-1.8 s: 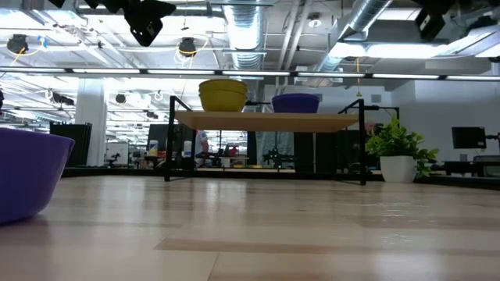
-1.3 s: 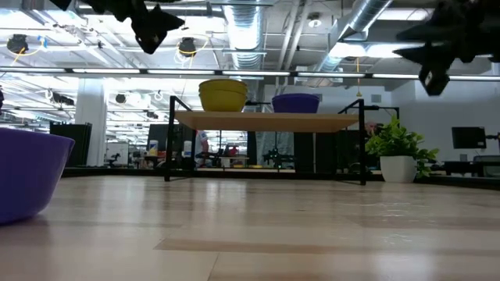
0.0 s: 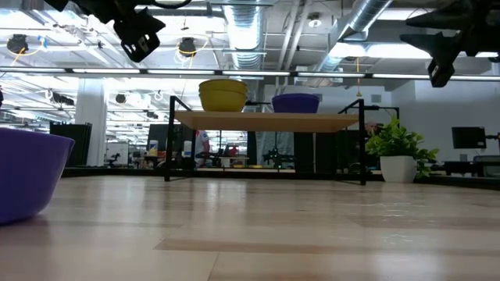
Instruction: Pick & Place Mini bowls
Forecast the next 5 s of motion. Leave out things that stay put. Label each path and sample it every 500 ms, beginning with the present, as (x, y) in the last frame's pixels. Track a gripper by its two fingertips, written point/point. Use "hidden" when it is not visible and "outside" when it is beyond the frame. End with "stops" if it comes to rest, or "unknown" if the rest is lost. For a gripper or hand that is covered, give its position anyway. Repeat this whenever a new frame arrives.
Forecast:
robot's left gripper: (163, 18)/outside (134, 0)/outside outside outside outside outside outside outside outside outside outside

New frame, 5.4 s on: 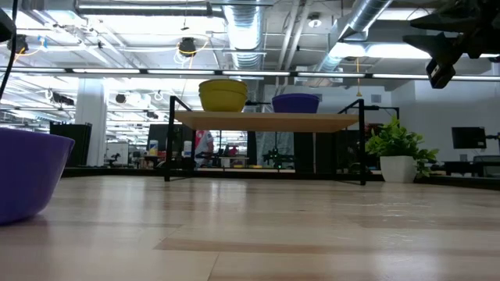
purple mini bowl: (6, 176) (6, 176) (6, 176) (7, 176) (12, 176) (14, 176) (16, 173) (17, 159) (22, 147) (31, 136) (58, 103)
robot's right gripper: (409, 27)/(403, 39) (409, 27)/(403, 39) (409, 27)/(403, 39) (409, 27)/(403, 39) (409, 27)/(403, 39) (409, 26)/(403, 39) (409, 25)/(403, 39) (408, 25)/(403, 39) outside/(403, 9) outside outside

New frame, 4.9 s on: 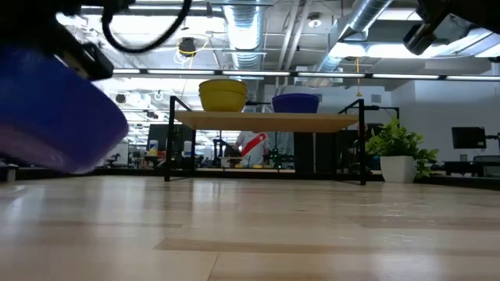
purple mini bowl: (48, 111) (100, 71) (153, 34) (192, 14) (184, 18) (183, 16) (183, 15) (185, 16) (191, 19) (197, 22) (201, 23)
robot's left gripper: outside outside outside outside outside outside outside outside (169, 1)/(169, 1) (178, 7)/(178, 7) (183, 11)/(183, 11)
robot's right gripper: outside outside outside outside/(330, 3) outside outside/(273, 6) outside/(270, 17) outside/(262, 11) outside/(258, 8) (242, 6)/(245, 16) (243, 10)/(246, 19)

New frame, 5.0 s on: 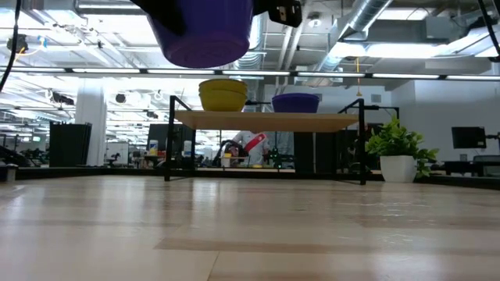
purple mini bowl: (201, 23) (203, 24) (206, 28) (206, 30) (225, 33) (257, 39) (285, 44) (290, 29) (289, 40) (291, 69) (293, 81)
robot's left gripper: (183, 11)/(183, 11) (189, 5)/(189, 5) (192, 3)/(192, 3) (195, 2)/(195, 2) outside outside outside outside outside outside (132, 0)/outside
robot's right gripper: (243, 10)/(246, 19) (243, 32)/(246, 40) (245, 48)/(247, 52) (249, 51)/(249, 52) (252, 54)/(252, 54) (268, 63)/(268, 63) (291, 60)/(291, 60) (301, 40)/(301, 40) (301, 43)/(301, 43) (302, 72)/(302, 73) (307, 79)/(307, 79)

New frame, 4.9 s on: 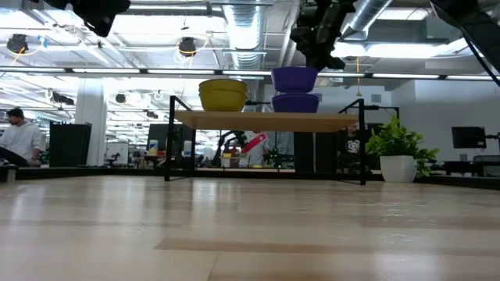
purple mini bowl: (295, 80) (289, 87) (290, 92) (289, 99) stops
robot's left gripper: outside (134, 2)/outside (133, 1)/outside (133, 1)/outside (133, 1)/outside (133, 2)/outside (125, 18)/outside (121, 12)/outside (121, 12)/outside (122, 1)/outside (123, 4)/outside
robot's right gripper: (307, 79)/(307, 79) (301, 88)/(301, 88) (301, 91)/(301, 91) (299, 90)/(300, 91) (298, 86)/(302, 89) (313, 44)/(316, 48) outside/(333, 1) (362, 26)/(364, 33) (400, 27)/(398, 37) (423, 19)/(420, 30) (417, 40)/(414, 51)

